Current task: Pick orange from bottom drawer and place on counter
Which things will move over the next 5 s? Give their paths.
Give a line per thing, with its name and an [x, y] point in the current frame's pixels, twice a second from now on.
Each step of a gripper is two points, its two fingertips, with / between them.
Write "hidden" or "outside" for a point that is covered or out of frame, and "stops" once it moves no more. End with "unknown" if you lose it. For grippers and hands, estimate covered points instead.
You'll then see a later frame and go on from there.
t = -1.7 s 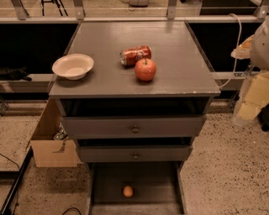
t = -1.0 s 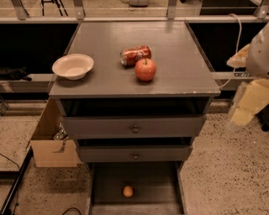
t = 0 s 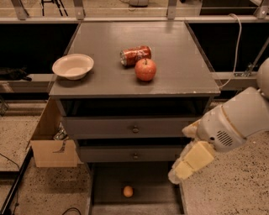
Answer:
robot gripper: [172, 179]/[183, 131] [161, 185]/[173, 139] [149, 191]/[163, 146] [143, 187]/[162, 148] [138, 183]/[164, 152] [146, 181]/[173, 152] [146, 177]/[173, 151] [140, 172]/[167, 149] [129, 170]/[156, 149] [127, 178]/[152, 157] [124, 176]/[149, 156]

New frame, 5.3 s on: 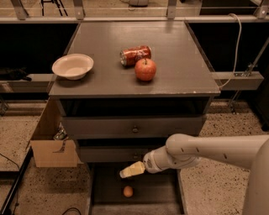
robot gripper: [121, 175]/[145, 155] [124, 176]/[148, 158] [126, 177]/[151, 160] [127, 179]/[151, 162] [122, 182]/[145, 164] [118, 184]/[140, 166] [119, 190]/[141, 171] [121, 192]/[143, 174] [122, 194]/[144, 176] [121, 189]/[144, 173] [119, 189]/[142, 173]

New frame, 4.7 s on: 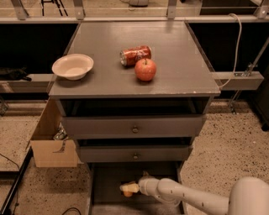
robot gripper: [121, 188]/[144, 172] [117, 189]/[141, 173] [114, 191]/[138, 175] [115, 190]/[139, 175] [115, 192]/[139, 178] [114, 194]/[138, 180] [113, 196]/[137, 182] [112, 197]/[137, 183] [115, 195]/[137, 183] [119, 193]/[133, 185] [120, 193]/[130, 187]

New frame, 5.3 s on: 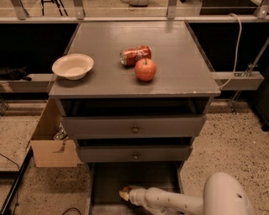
orange: [127, 192] [128, 191] [133, 189] [141, 185] [153, 179] [165, 173] [170, 164] [173, 148] [180, 134] [187, 121] [192, 121]
robot gripper: [120, 192]/[130, 186] [120, 192]/[131, 186] [126, 189]/[136, 183] [134, 185]/[143, 179] [145, 179]/[155, 172] [156, 173]/[166, 166] [161, 163]/[171, 157] [165, 147]/[175, 140] [170, 133]/[182, 125] [177, 120]/[190, 113] [181, 120]/[194, 112]

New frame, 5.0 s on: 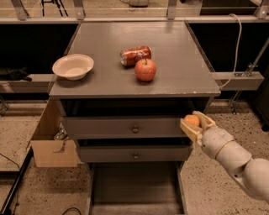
orange: [192, 121] [198, 115] [206, 84] [203, 50] [194, 46] [185, 50] [178, 57] [181, 56] [183, 58] [182, 64] [176, 72]
robot gripper: [181, 120]/[194, 112] [187, 115]/[201, 105] [194, 84]/[209, 73] [190, 51]/[206, 38] [182, 46]/[197, 35] [173, 51]/[187, 40] [166, 58]/[181, 47] [169, 56]/[183, 45] [171, 58]/[185, 48] [170, 64]/[185, 54] [165, 72]/[179, 63]

